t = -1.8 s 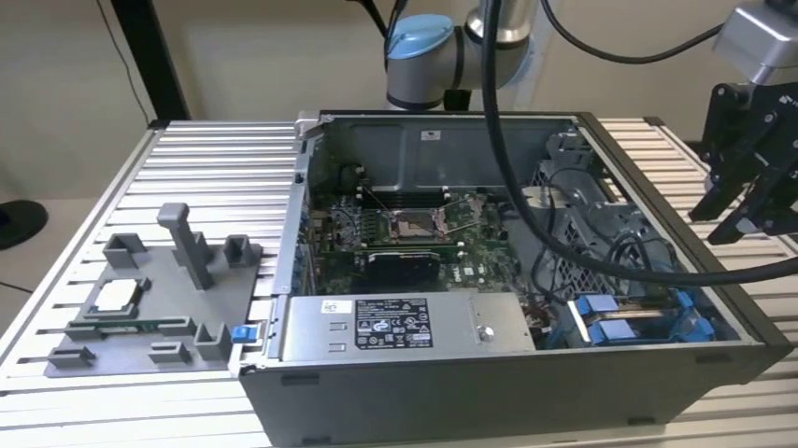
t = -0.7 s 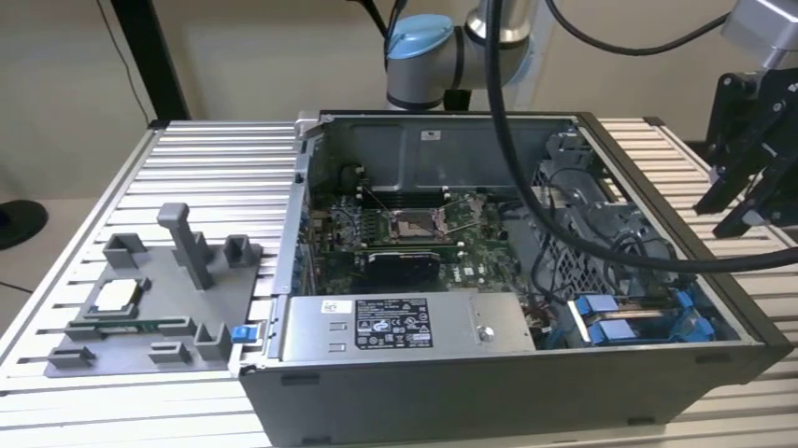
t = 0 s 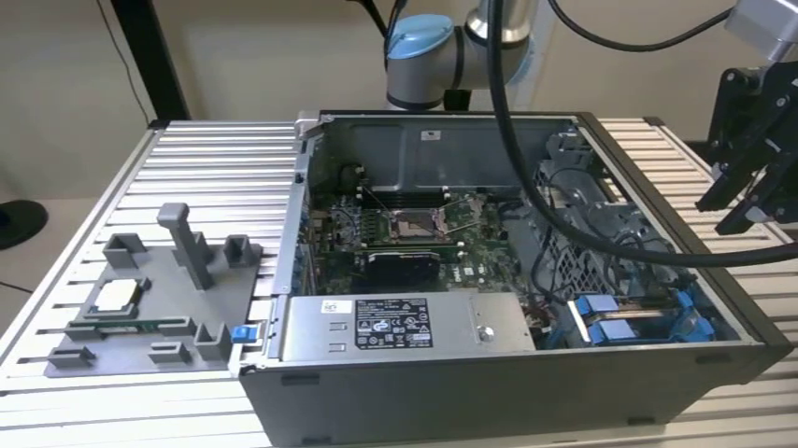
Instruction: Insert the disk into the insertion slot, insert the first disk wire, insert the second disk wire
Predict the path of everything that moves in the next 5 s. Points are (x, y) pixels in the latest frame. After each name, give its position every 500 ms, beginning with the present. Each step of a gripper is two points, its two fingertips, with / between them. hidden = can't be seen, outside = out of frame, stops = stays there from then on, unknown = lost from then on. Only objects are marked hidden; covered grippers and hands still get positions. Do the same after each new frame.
gripper: (695, 168)/(765, 251) (696, 167)/(767, 249) (697, 165)/(768, 247) (698, 164)/(770, 246) (699, 164)/(770, 246) (698, 164)/(770, 246) (697, 169)/(767, 251) (697, 177)/(766, 259) (698, 185)/(765, 266) (702, 190)/(769, 271) (705, 195)/(771, 274)

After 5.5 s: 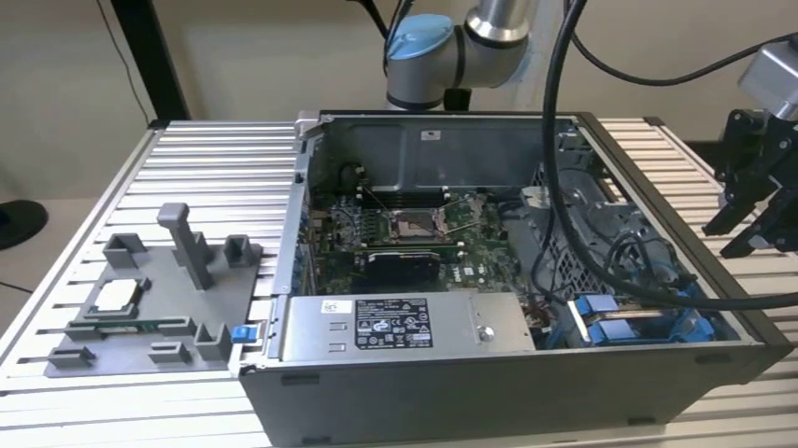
gripper: (701, 195)/(765, 274) (701, 197)/(763, 276) (703, 201)/(765, 280) (696, 205)/(756, 283) (689, 208)/(747, 287) (685, 214)/(742, 294) (683, 221)/(740, 303) (681, 228)/(738, 311) (679, 223)/(732, 306) (679, 225)/(734, 307) (680, 228)/(738, 310)

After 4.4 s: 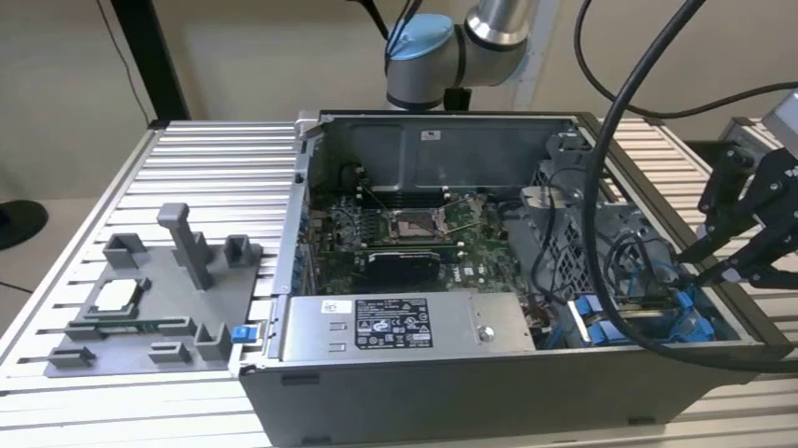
gripper: (679, 224)/(733, 306) (680, 227)/(737, 309) (679, 229)/(739, 311) (680, 226)/(739, 308) (678, 227)/(736, 308) (675, 229)/(731, 310) (685, 275)/(685, 275) (682, 275)/(682, 275) (680, 275)/(680, 275) (666, 231)/(718, 312) (665, 232)/(717, 313)

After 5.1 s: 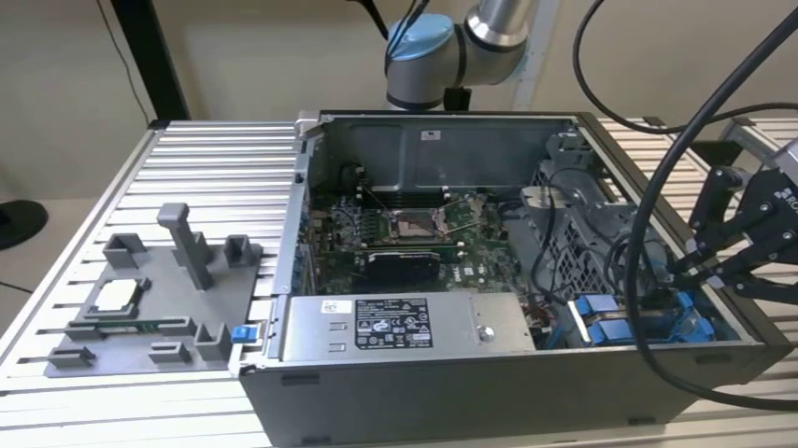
gripper: (665, 232)/(716, 313) (676, 276)/(676, 276) (676, 276)/(676, 276) (671, 257)/(692, 291) (664, 232)/(715, 313) (662, 234)/(713, 315) (661, 234)/(710, 315) (661, 233)/(708, 314) (671, 277)/(671, 277) (673, 274)/(673, 274) (685, 260)/(685, 260)

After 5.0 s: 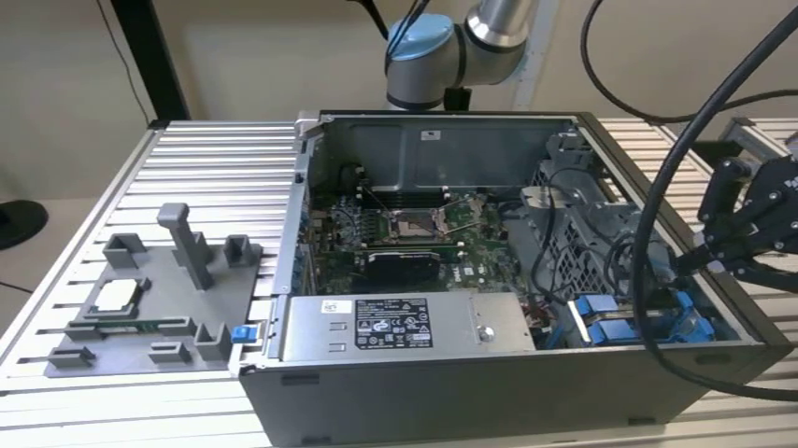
gripper: (685, 260)/(685, 260) (694, 262)/(694, 262) (694, 271)/(694, 271) (690, 277)/(690, 277) (693, 277)/(693, 277) (678, 231)/(732, 315) (677, 229)/(729, 314) (675, 228)/(726, 312) stops

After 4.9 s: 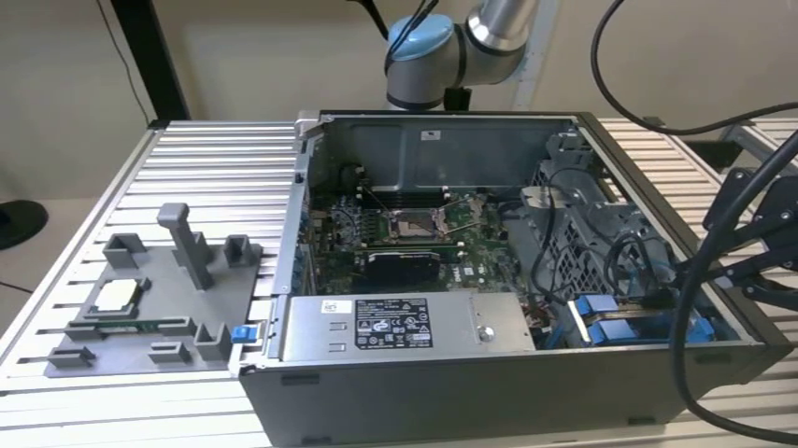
dark disk cable with connector: (652, 251) (652, 251) (652, 251) (652, 251) (650, 247) (644, 243) (634, 242) (629, 243) (629, 247) (629, 251) (629, 255)
gripper: (675, 227)/(722, 312) (675, 228)/(722, 313) (678, 247)/(706, 296) (684, 273)/(684, 273) (684, 267)/(684, 267) (680, 260)/(680, 260) (668, 256)/(668, 256) (647, 258)/(647, 258) (634, 264)/(634, 264) (639, 275)/(639, 275) (653, 286)/(653, 286)

